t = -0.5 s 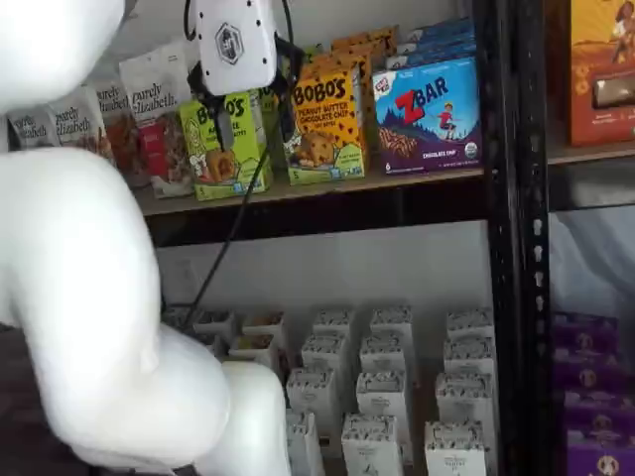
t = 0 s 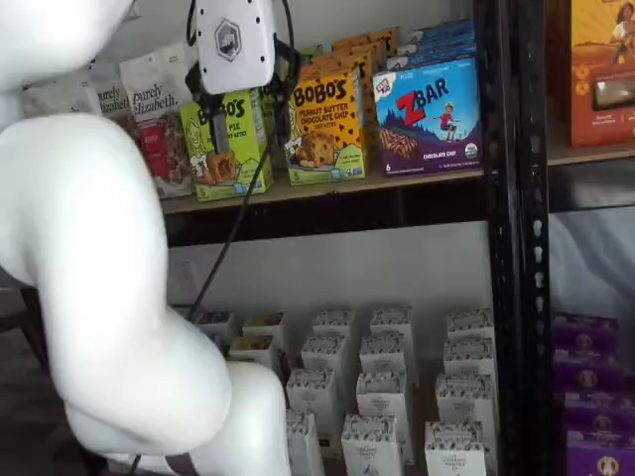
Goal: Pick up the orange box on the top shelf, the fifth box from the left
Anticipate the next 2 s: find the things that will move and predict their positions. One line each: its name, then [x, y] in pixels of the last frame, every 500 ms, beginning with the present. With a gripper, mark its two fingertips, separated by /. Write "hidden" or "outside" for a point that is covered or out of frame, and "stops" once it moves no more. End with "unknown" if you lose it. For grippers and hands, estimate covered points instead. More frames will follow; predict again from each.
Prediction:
gripper: [226, 147]/[283, 141] [240, 139]/[294, 132] [261, 128]/[311, 119] [265, 115]/[314, 110] [274, 102]/[324, 100]

